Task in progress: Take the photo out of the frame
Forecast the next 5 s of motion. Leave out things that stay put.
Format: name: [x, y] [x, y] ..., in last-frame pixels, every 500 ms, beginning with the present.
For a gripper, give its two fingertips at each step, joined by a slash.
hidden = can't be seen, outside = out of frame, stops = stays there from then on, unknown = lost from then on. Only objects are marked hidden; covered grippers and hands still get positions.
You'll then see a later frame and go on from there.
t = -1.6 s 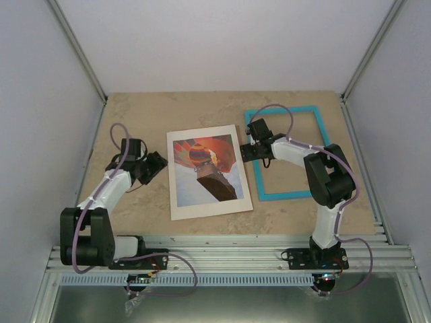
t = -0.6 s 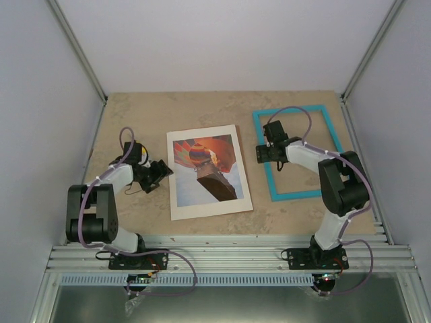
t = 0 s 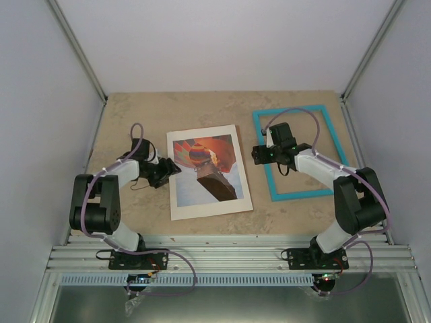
hot air balloon photo: [206, 171] [209, 170] [211, 168] [213, 170] [213, 170] [213, 169] [212, 169] [209, 170] [205, 171] [201, 173] [196, 173]
white mat board: [206, 171] [209, 170] [211, 168] [213, 170] [213, 170] [213, 169] [212, 169] [209, 170] [205, 171] [200, 173] [193, 173]
brown backing board: [207, 171] [207, 171] [207, 171] [207, 171] [207, 171] [206, 171] [206, 171] [204, 171] [200, 172] [197, 173] [192, 174]
robot's left gripper: [169, 180]/[180, 171] [172, 177]/[181, 170] [175, 176]/[184, 169] [177, 181]/[187, 174] [177, 182]/[188, 174] [177, 181]/[189, 174] [176, 181]/[188, 173] [175, 181]/[187, 173] [170, 182]/[184, 174] [162, 183]/[179, 174] [160, 182]/[177, 172]
robot's right gripper: [252, 154]/[271, 151] [249, 154]/[267, 151] [245, 156]/[263, 153] [240, 165]/[256, 162] [238, 171]/[255, 169] [237, 172]/[253, 170] [235, 169]/[251, 167] [233, 166]/[248, 165] [232, 169]/[245, 170] [226, 173]/[238, 173] [218, 172]/[229, 172]

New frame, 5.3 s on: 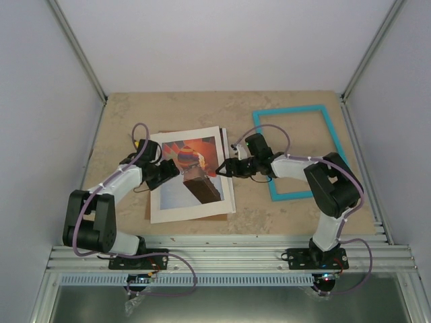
hot air balloon photo: [193, 173] [192, 173] [191, 172] [191, 172] [191, 172] [191, 172] [191, 172] [191, 172] [191, 171] [201, 169] [206, 169]
white mat board: [188, 173] [186, 174] [180, 174] [174, 175] stops
robot's left gripper: [162, 182]/[179, 172] [165, 184]/[181, 173] [166, 184]/[182, 173] [173, 181]/[191, 172] [186, 176]/[205, 170] [188, 179]/[207, 174] [189, 182]/[208, 176] stops
robot's right gripper: [216, 172]/[226, 173] [215, 173]/[224, 175] [212, 171]/[219, 173] [207, 173]/[214, 174] [226, 166]/[234, 168] [225, 169]/[232, 171] [222, 170]/[227, 171] [222, 168]/[225, 169] [221, 168]/[223, 169] [230, 166]/[230, 166] [239, 165]/[240, 166]

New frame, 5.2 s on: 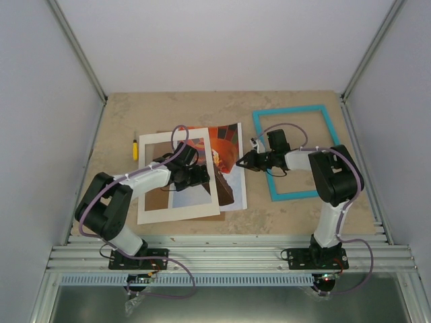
hot air balloon photo: [207, 169] [208, 169] [214, 164] [229, 151] [246, 134] [232, 121] [204, 134] [193, 159] [191, 171] [192, 174] [192, 175]
robot's left gripper: [190, 184]/[209, 178] [191, 184]/[210, 178] [190, 182]/[210, 176] [181, 172]/[203, 164] [149, 155]/[173, 146] [122, 148]/[148, 138] [121, 150]/[147, 139] [121, 150]/[147, 139] [122, 150]/[147, 139] [124, 150]/[149, 139] [132, 151]/[157, 142]
robot's right gripper: [237, 164]/[239, 165] [229, 165]/[231, 166] [237, 162]/[238, 163] [253, 157]/[253, 157] [265, 136]/[265, 136] [247, 114]/[247, 114] [213, 134]/[213, 134] [212, 155]/[212, 155] [212, 169]/[213, 169] [212, 170]/[222, 174] [237, 159]/[256, 163]

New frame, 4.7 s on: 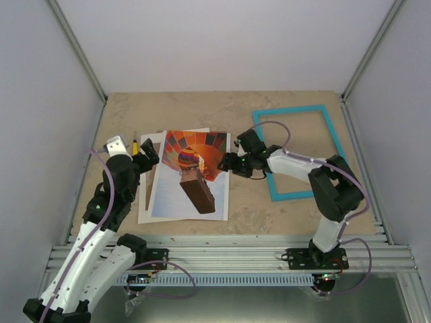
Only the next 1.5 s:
robot's left gripper: [125, 151]/[150, 140] [131, 152]/[156, 143] [100, 162]/[126, 150] [97, 164]/[124, 152]
robot's right gripper: [218, 167]/[233, 172] [266, 144]/[289, 150] [299, 143]/[329, 144] [309, 148]/[340, 149]

